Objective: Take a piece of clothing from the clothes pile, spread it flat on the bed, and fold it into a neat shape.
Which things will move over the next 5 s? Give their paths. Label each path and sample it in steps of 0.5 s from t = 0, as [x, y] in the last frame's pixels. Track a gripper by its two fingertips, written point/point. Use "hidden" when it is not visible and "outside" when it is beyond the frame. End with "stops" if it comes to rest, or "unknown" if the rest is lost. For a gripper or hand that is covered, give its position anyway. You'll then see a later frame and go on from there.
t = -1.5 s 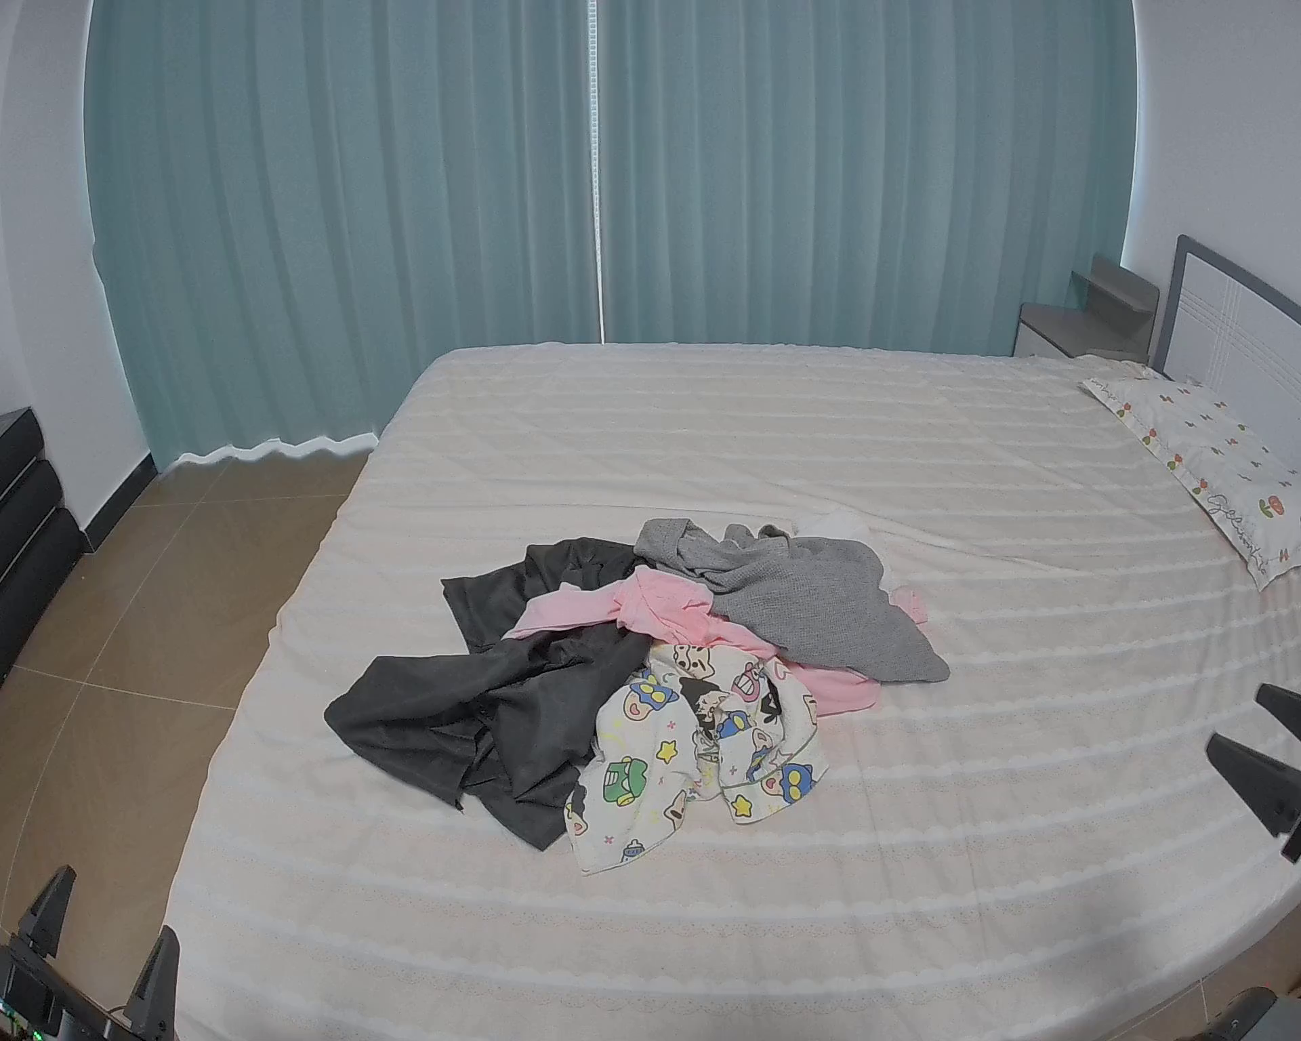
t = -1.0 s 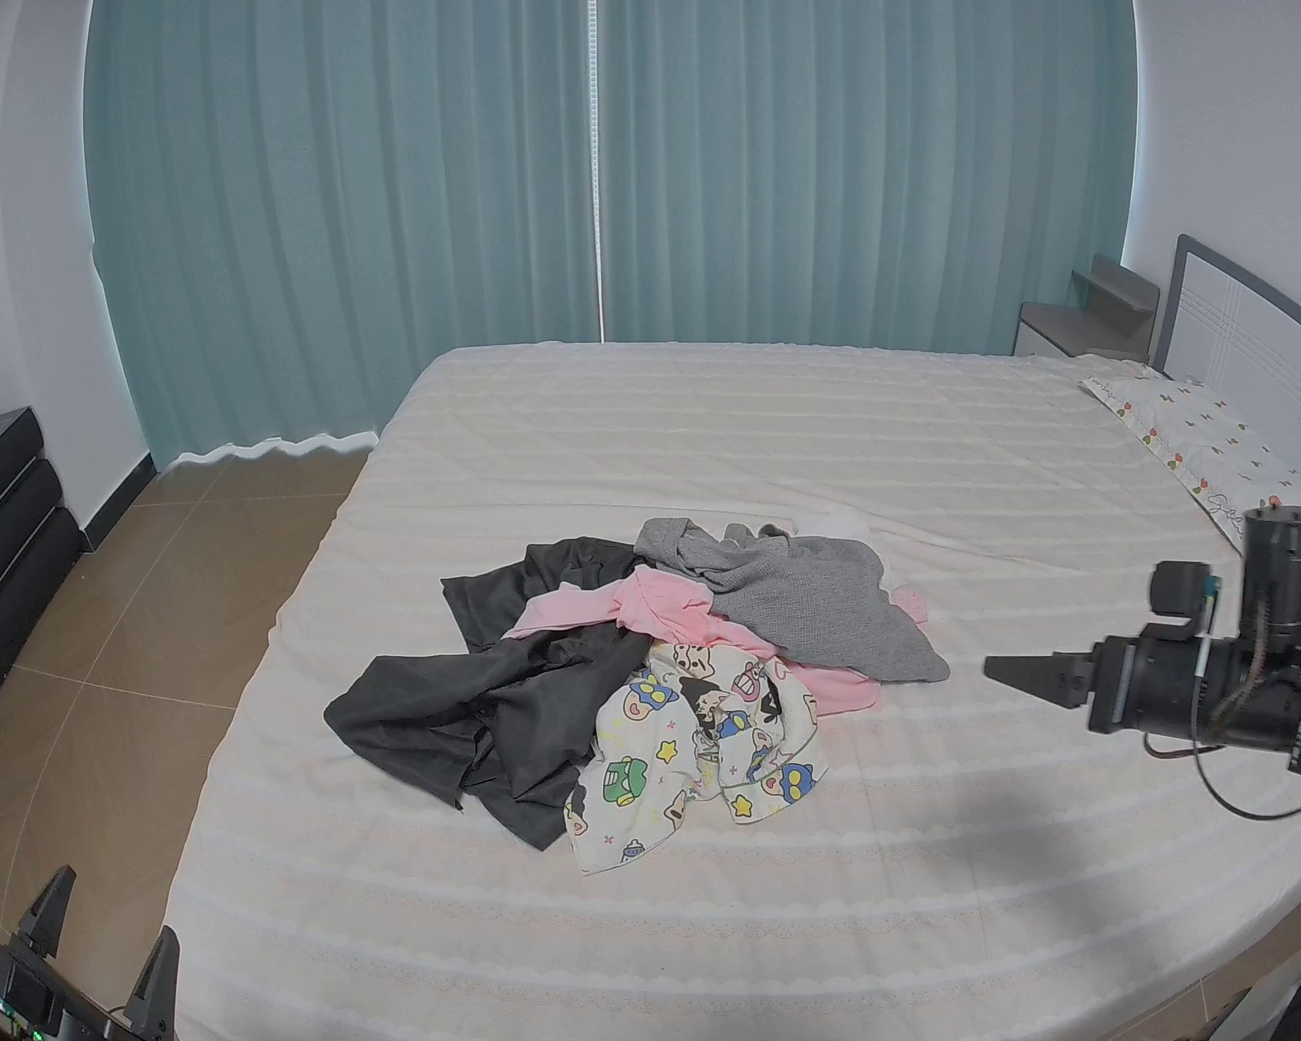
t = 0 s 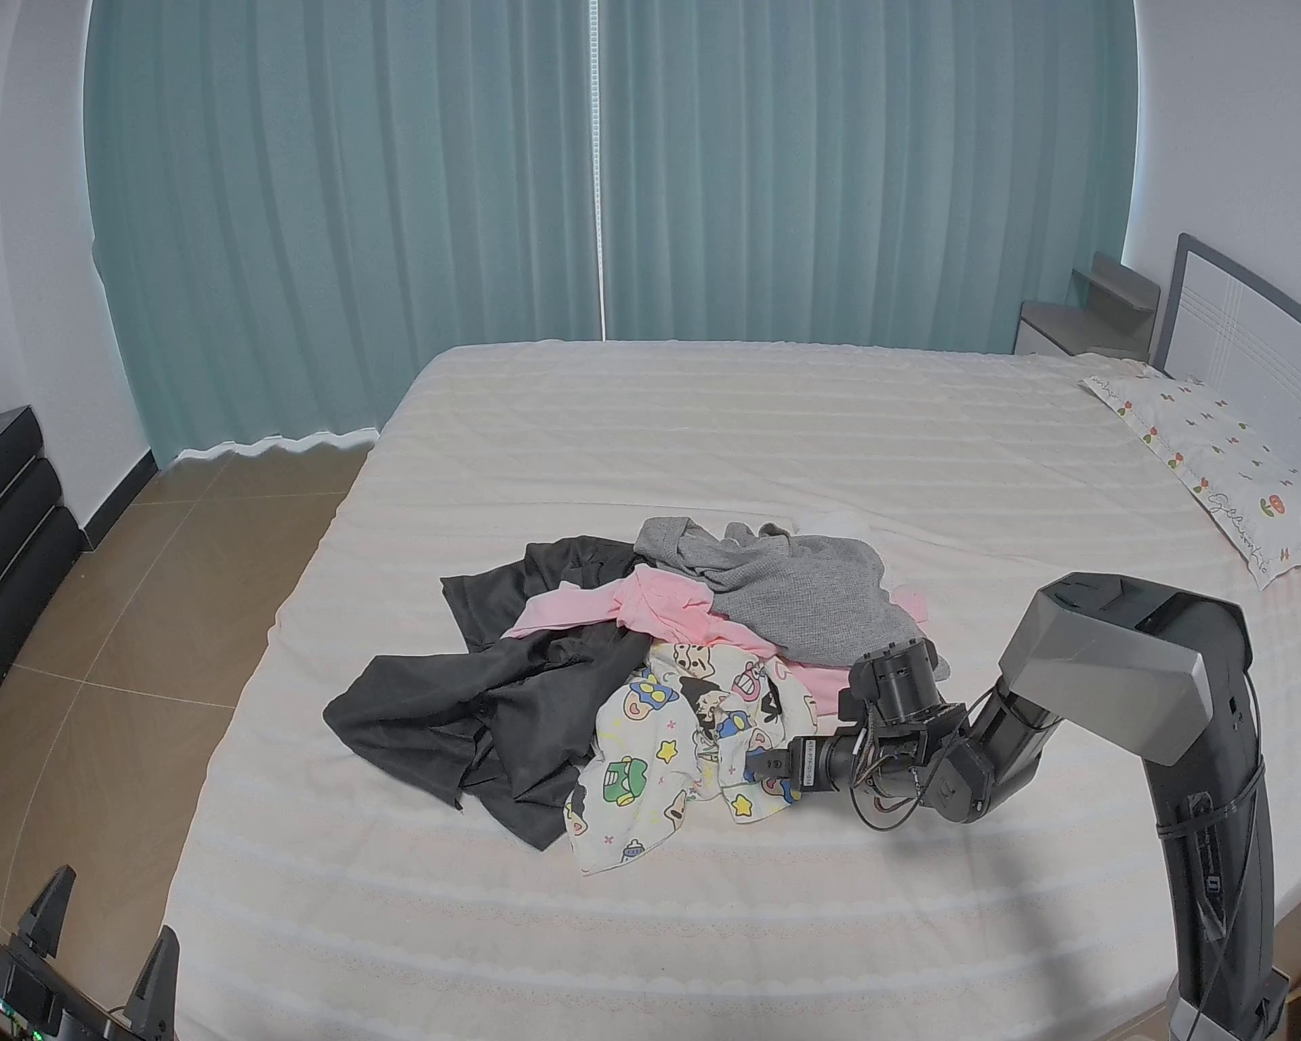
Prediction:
cartoon print pajama shirt: [691, 744] [700, 746] [710, 748] [732, 748] [768, 740] [809, 701] [812, 622] [801, 590] [795, 588] [798, 586] [831, 623]
robot's left gripper: [73, 871]/[167, 928] [73, 871]/[167, 928] [73, 871]/[167, 928] [73, 871]/[168, 928] [52, 852]/[144, 911] [45, 718]/[113, 835] [382, 799]/[451, 933] [513, 780]/[612, 864] [576, 795]/[680, 843] [597, 794]/[696, 823] [608, 807]/[616, 809]
robot's right gripper: [751, 759]/[825, 758] [782, 739]/[785, 739] [816, 764]/[819, 764] [875, 780]/[878, 779] [947, 703]/[950, 701] [942, 532]/[944, 531] [891, 321]/[894, 323] [854, 304]/[858, 306] [854, 308]/[858, 310] [860, 302]/[864, 304] [892, 331]/[896, 333]

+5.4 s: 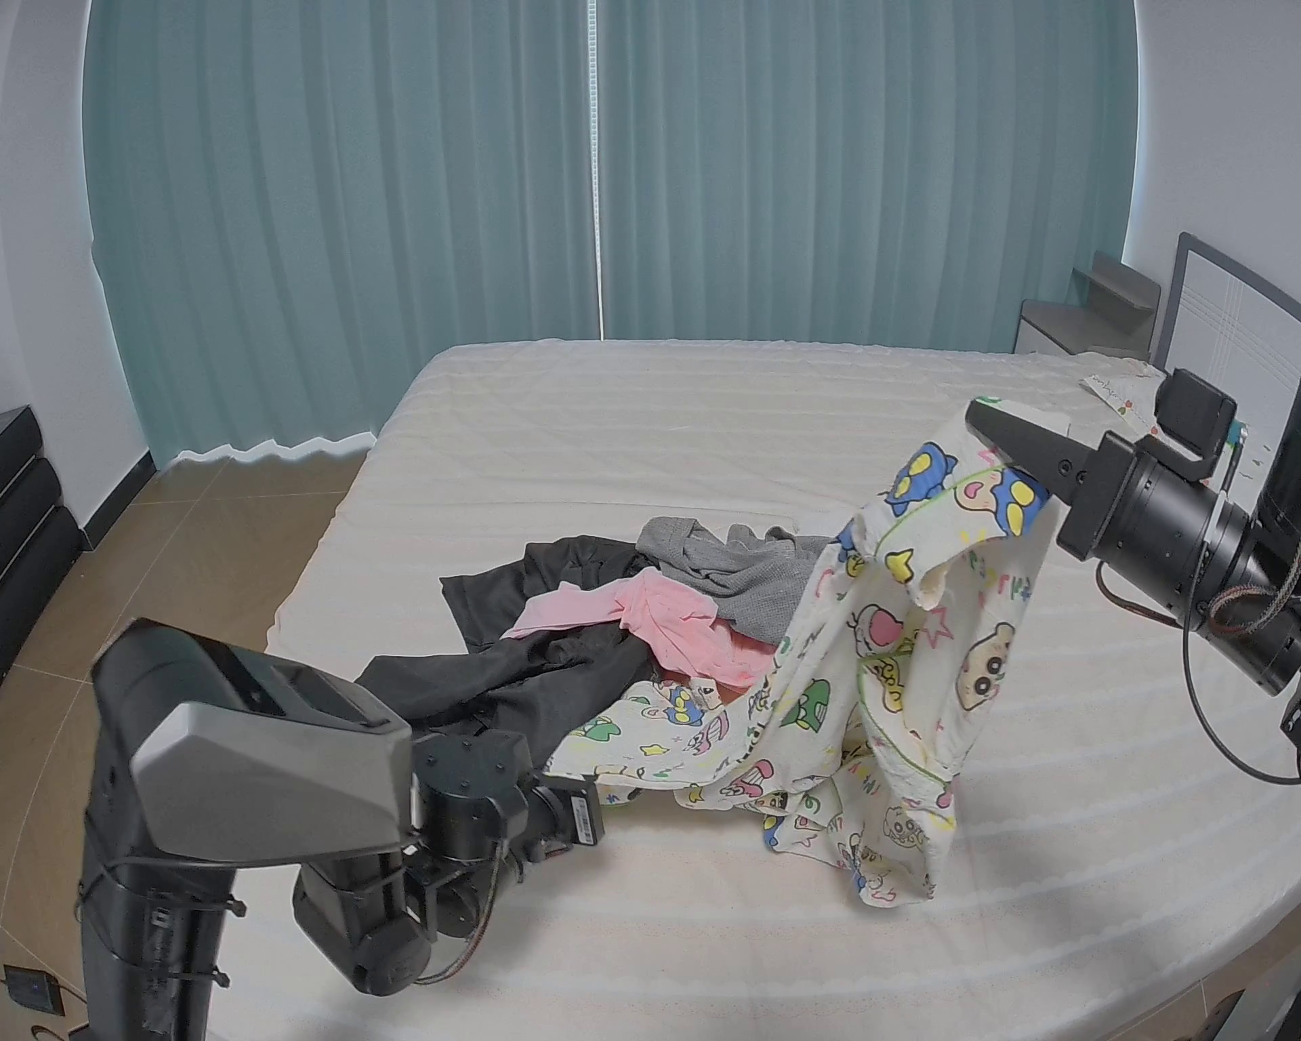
cartoon print pajama shirt: [864, 661] [825, 596] [770, 483] [757, 627] [770, 671] [786, 674] [803, 677] [791, 686] [780, 695] [768, 704] [767, 706]
robot's left gripper: [562, 738]/[566, 738] [441, 422]/[447, 421] [323, 167]/[328, 164] [369, 429]/[373, 426] [426, 495]/[431, 493] [437, 502]/[441, 500] [450, 495]/[455, 493] [455, 494]/[460, 491] stops
robot's right gripper: [989, 418]/[992, 419] [1107, 321]/[1110, 323] [1190, 197]/[1191, 201] [1115, 436]/[1117, 438] [1077, 489]/[1080, 491] [1104, 467]/[1107, 468] [1112, 462]/[1114, 463] [1115, 456]/[1118, 457] [1128, 452]/[1130, 454] [1132, 449]/[1135, 450] [1136, 447]/[1139, 448]

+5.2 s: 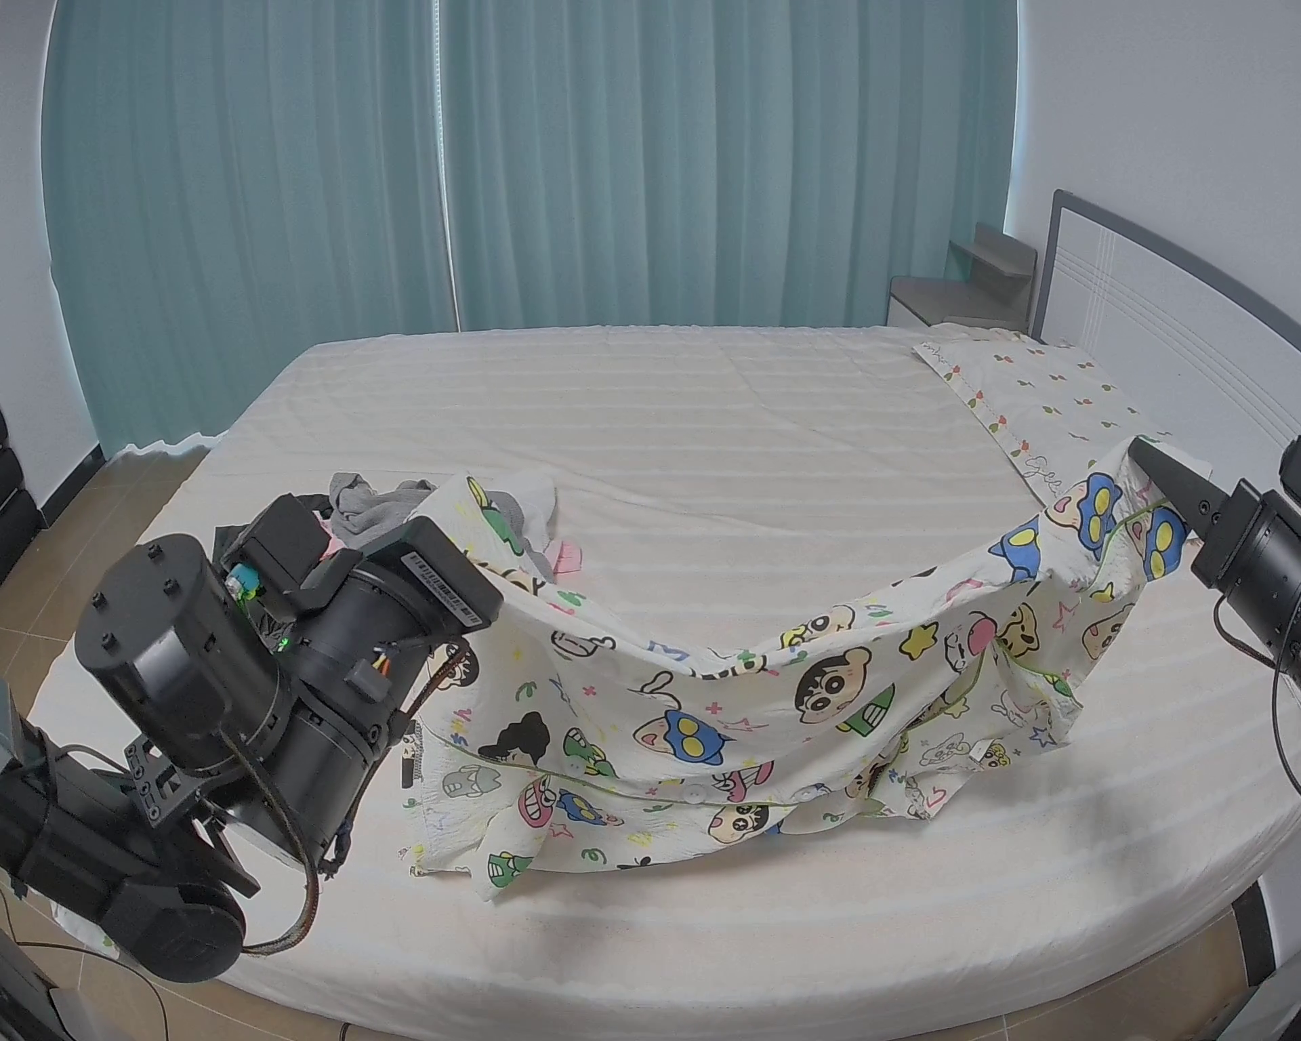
cartoon print pajama shirt: [766, 708] [774, 712] [783, 689] [762, 701] [750, 743] [740, 743] [738, 775] [748, 778] [762, 755] [779, 746] [778, 761]
robot's left gripper: [460, 488]/[465, 486] [451, 492]/[456, 490] [395, 492]/[399, 490] [269, 453]/[273, 450] [235, 509]/[238, 507] [191, 463]/[193, 460] [136, 457]/[137, 454] [236, 545]/[239, 543] [370, 501]/[375, 499] [433, 517]/[438, 515] [450, 531]/[455, 529]
robot's right gripper: [1137, 445]/[1140, 446] [1148, 450]/[1151, 451] [1195, 467]/[1196, 468] [1288, 474]/[1286, 473] [1281, 545]/[1280, 544] outside outside [1287, 498]/[1285, 497] [1192, 497]/[1193, 497] [1138, 481]/[1139, 481] [1115, 493]/[1117, 494]

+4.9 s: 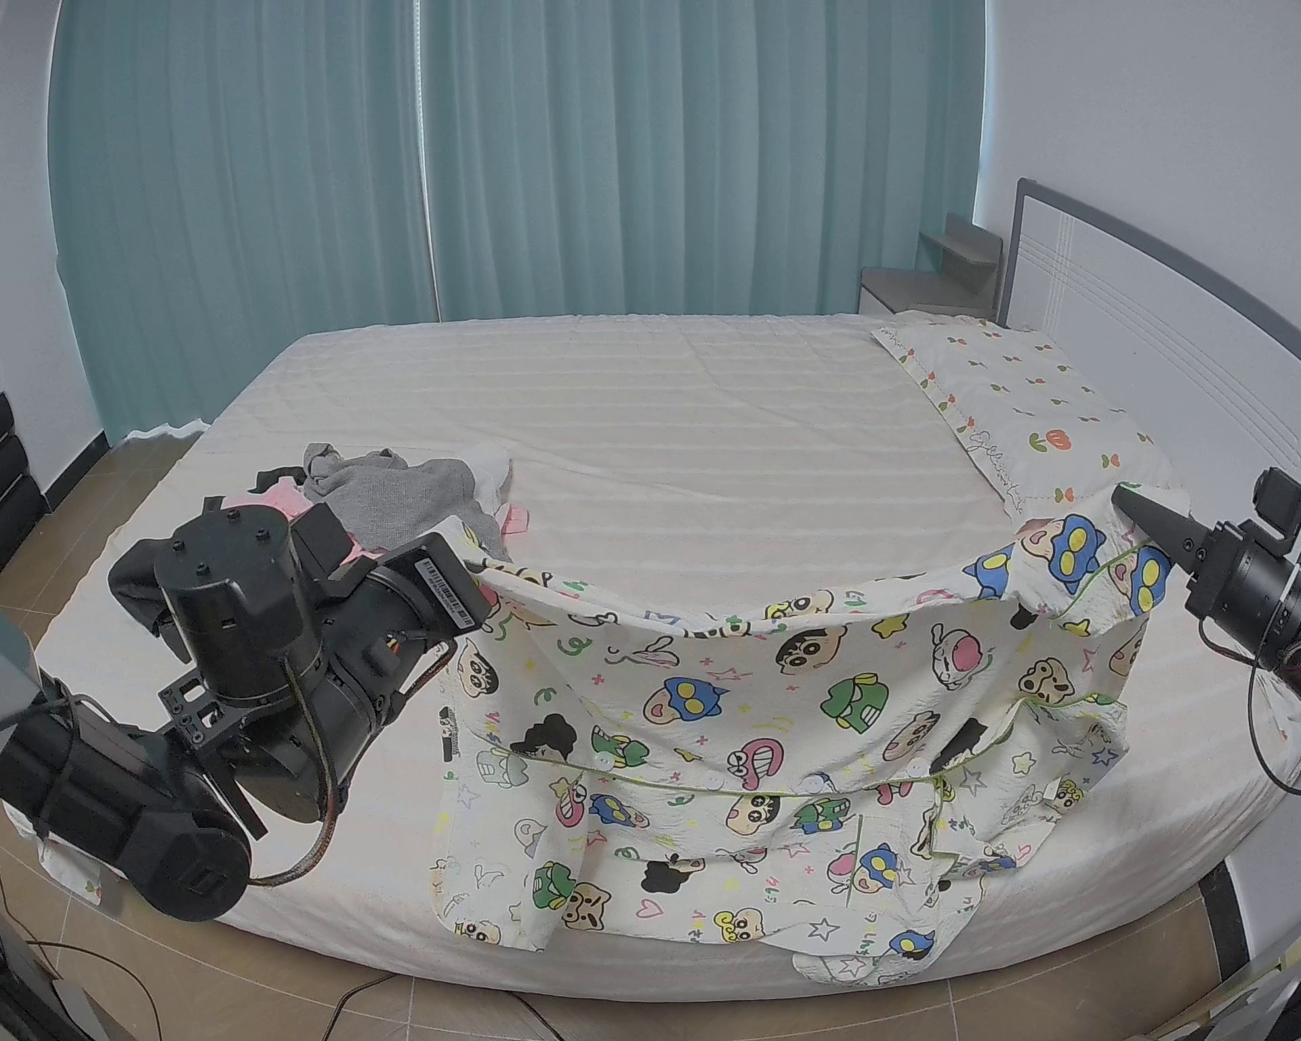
cartoon print pajama shirt: [779, 756] [777, 781] [766, 813] [754, 830] [742, 834] stops
robot's left gripper: [449, 532]/[454, 530] [467, 536]/[471, 534] [504, 575]/[508, 574] [533, 602]/[537, 601] [499, 621]/[527, 611] [433, 628]/[506, 598] [414, 626]/[486, 594] [397, 633]/[470, 596] [410, 706]/[487, 666] [446, 841]/[529, 796] [482, 984]/[577, 947]
robot's right gripper: [1117, 493]/[1118, 494] [1107, 483]/[1108, 483] [1077, 506]/[1079, 506] [1025, 552]/[1027, 553] [954, 584]/[965, 586] [941, 571]/[985, 604] [962, 527]/[985, 586] [1000, 523]/[1013, 593] [1007, 557]/[1022, 631] [1030, 632]/[1051, 700] [1050, 672]/[1070, 736]

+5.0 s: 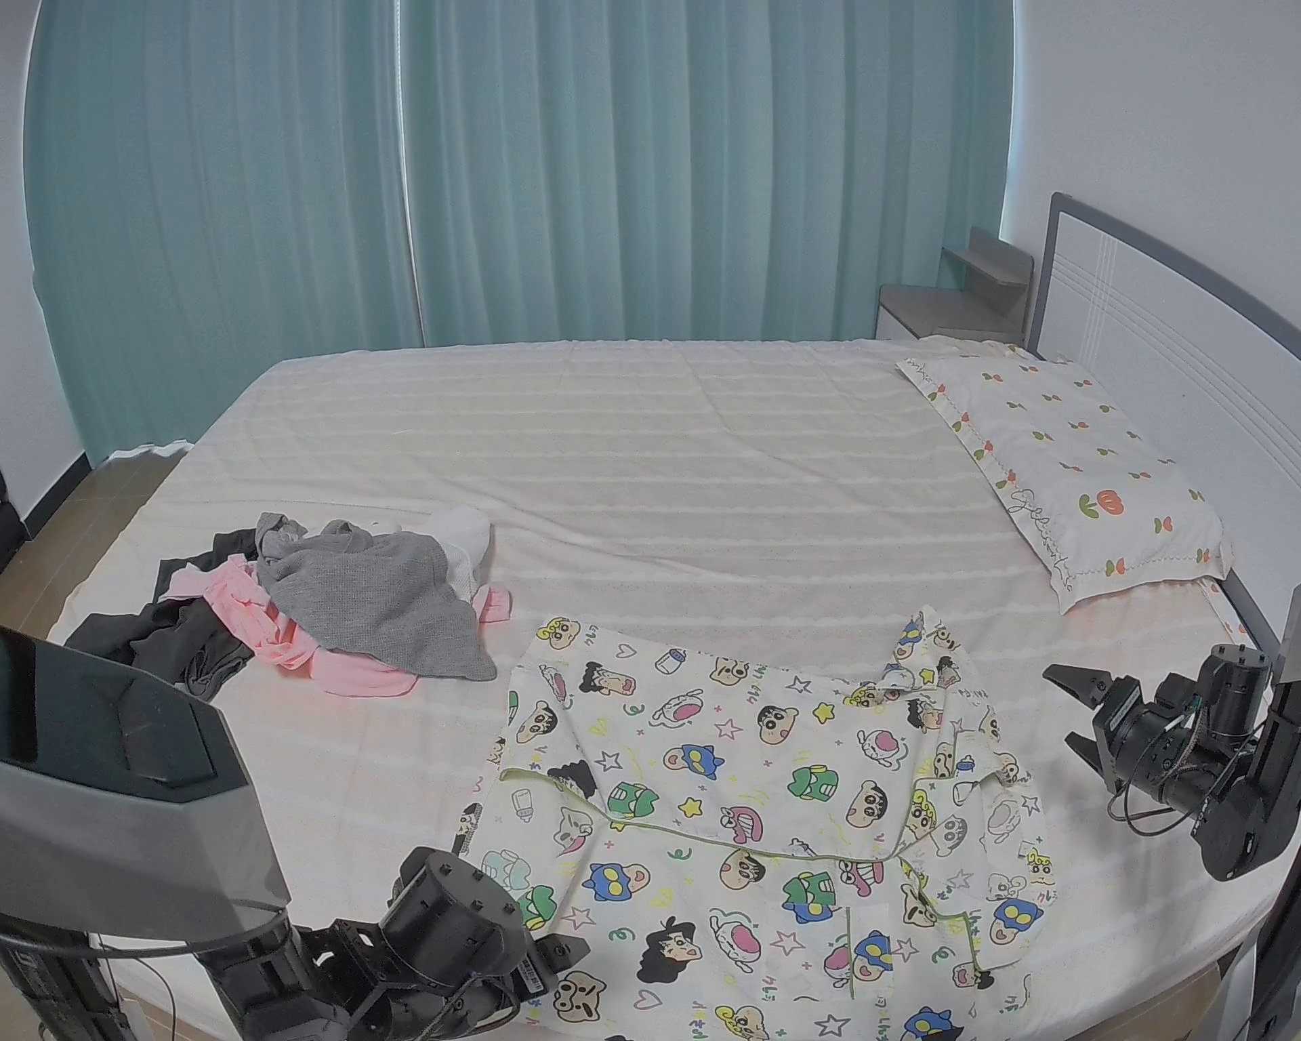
robot's left gripper: [482, 984]/[577, 947] [497, 958]/[585, 917] [503, 893]/[575, 838] [492, 897]/[560, 844] [463, 868]/[530, 815] [414, 761]/[475, 701] [430, 798]/[489, 746] [430, 839]/[495, 820] [454, 832]/[515, 815] [431, 827]/[491, 811] [479, 833]/[542, 821]
robot's right gripper: [1050, 672]/[1070, 736] [1054, 666]/[1074, 730] [1059, 659]/[1077, 724] [1066, 650]/[1083, 716] stops

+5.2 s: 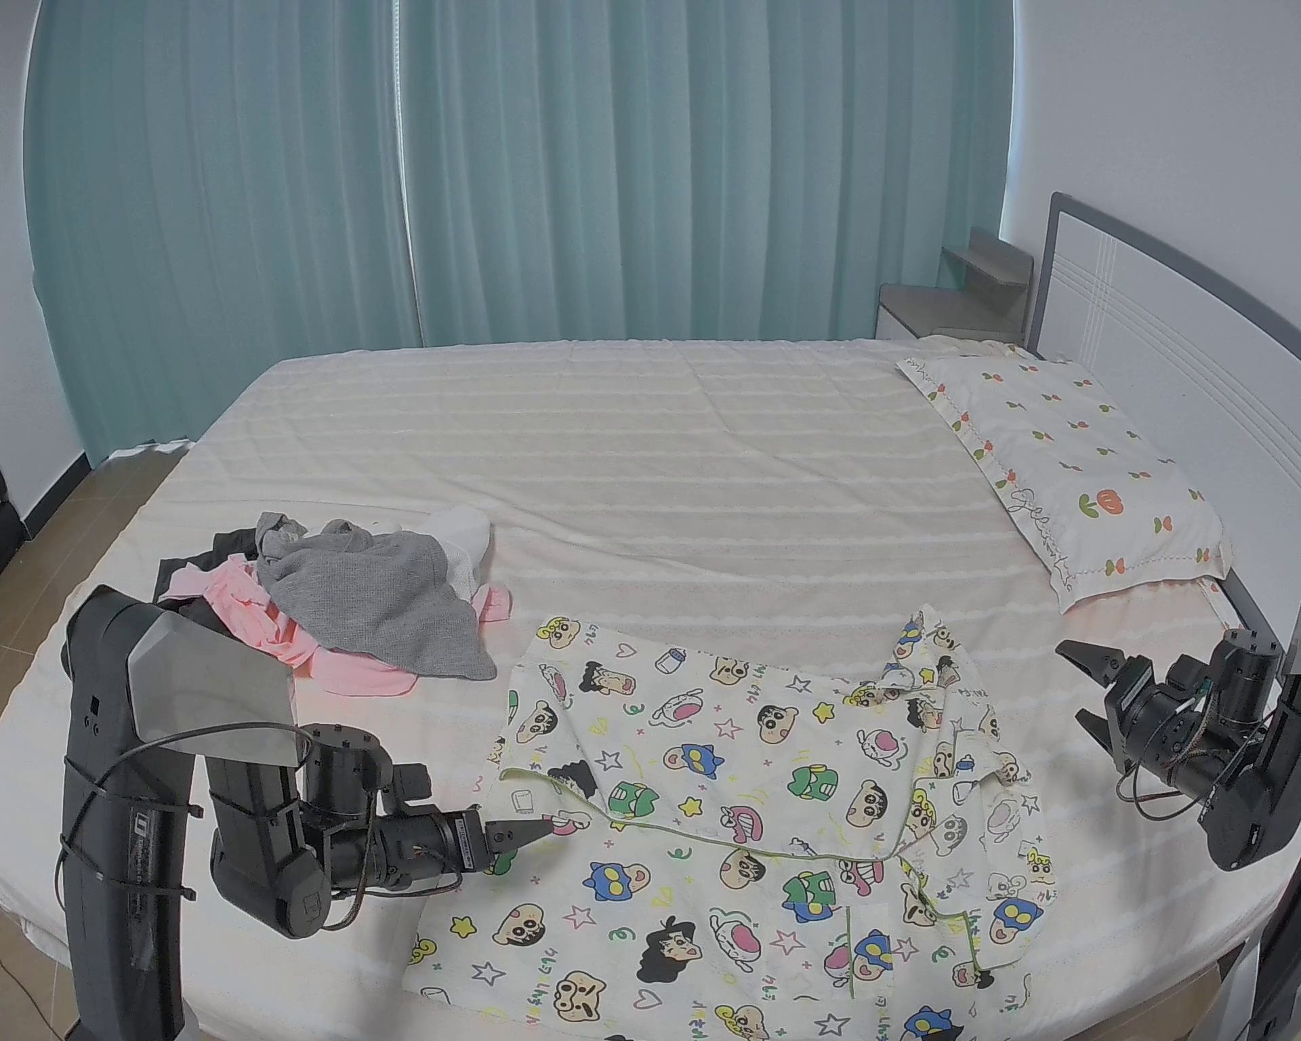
cartoon print pajama shirt: [738, 842] [738, 842] [738, 842] [738, 842] [738, 842] [738, 842] [744, 801] [750, 759] [748, 751] [747, 743] [746, 738]
robot's left gripper: [478, 829]/[543, 823] [458, 809]/[523, 800] [477, 830]/[544, 824] [474, 771]/[534, 746] [411, 753]/[464, 716] [422, 838]/[477, 793] [426, 876]/[488, 835] [422, 884]/[488, 845] [424, 868]/[494, 829] [436, 841]/[506, 802] [466, 827]/[473, 823]
robot's right gripper: [1062, 648]/[1080, 713] [1062, 649]/[1080, 714] [1061, 650]/[1080, 715] [1062, 649]/[1080, 714] [1063, 649]/[1082, 713] [1052, 714]/[1084, 761] [1036, 754]/[1073, 793] [1033, 757]/[1070, 797] [1028, 766]/[1068, 801] [1021, 772]/[1062, 806] [996, 822]/[1047, 838]

